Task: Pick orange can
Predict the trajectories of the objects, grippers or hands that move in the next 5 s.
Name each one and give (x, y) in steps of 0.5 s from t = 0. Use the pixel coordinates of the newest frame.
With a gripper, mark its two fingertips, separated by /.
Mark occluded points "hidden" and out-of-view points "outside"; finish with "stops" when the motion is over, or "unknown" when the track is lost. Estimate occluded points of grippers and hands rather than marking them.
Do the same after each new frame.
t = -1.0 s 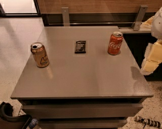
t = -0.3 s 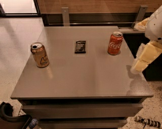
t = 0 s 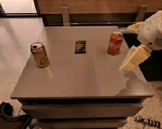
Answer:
orange LaCroix can: (40, 55) (40, 55) (40, 55) (40, 55) (40, 55) (40, 55) (40, 55) (40, 55) (38, 55) (37, 57) (36, 57)
robot gripper: (122, 70)/(128, 28) (98, 66)/(110, 27) (87, 63)/(103, 26) (81, 62)/(98, 26) (66, 64)/(84, 29) (49, 66)/(67, 32) (34, 68)/(54, 36) (28, 68)/(49, 41) (25, 66)/(40, 47) (27, 62)/(35, 50) (26, 61)/(35, 50)

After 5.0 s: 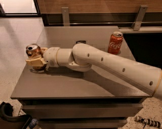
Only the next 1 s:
orange LaCroix can: (36, 57) (33, 54) (26, 44)
robot gripper: (26, 61)/(35, 50) (23, 58)/(32, 47) (15, 49)/(26, 37)

